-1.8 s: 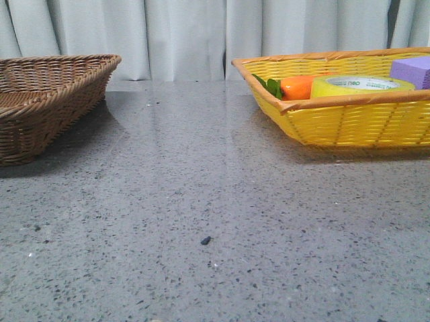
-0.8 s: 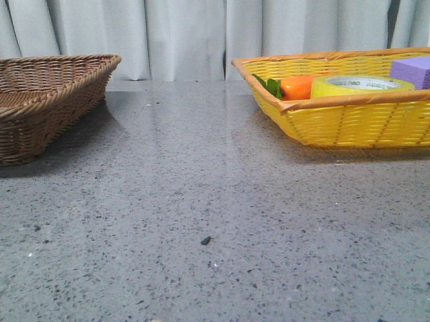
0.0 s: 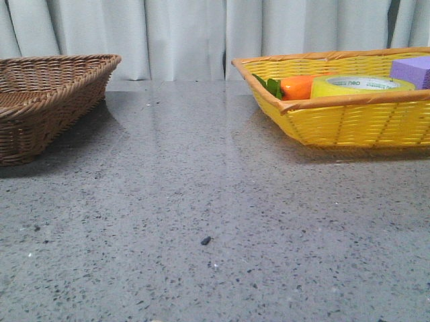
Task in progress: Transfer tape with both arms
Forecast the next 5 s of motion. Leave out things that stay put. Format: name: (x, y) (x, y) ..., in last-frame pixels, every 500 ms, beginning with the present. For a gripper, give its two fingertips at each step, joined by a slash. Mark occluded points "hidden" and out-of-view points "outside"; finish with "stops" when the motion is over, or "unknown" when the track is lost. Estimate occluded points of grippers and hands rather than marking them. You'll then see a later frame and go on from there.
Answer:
yellow tape roll: (363, 100) (363, 100) (363, 100) (363, 100) (363, 100) (363, 100) (372, 100) (328, 27) (193, 19) (185, 62) (176, 104)
robot's right gripper: outside outside outside outside outside (350, 70)/(385, 68) (358, 96)/(369, 95) (354, 43)/(365, 42) outside (173, 105)/(188, 102) (160, 33)/(179, 32)

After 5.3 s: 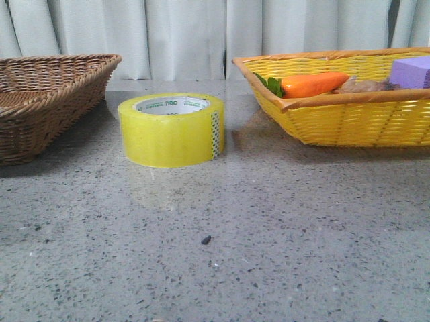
yellow tape roll: (171, 129) (171, 129) (171, 129) (171, 129) (173, 127) (127, 36) hidden (4, 100) stops
robot's left gripper: outside outside (171, 64)/(200, 76) (207, 129)/(233, 144) (216, 145)/(229, 153) (173, 40)/(186, 45) outside/(5, 5) (34, 103)/(47, 108) (24, 78)/(48, 86) outside outside

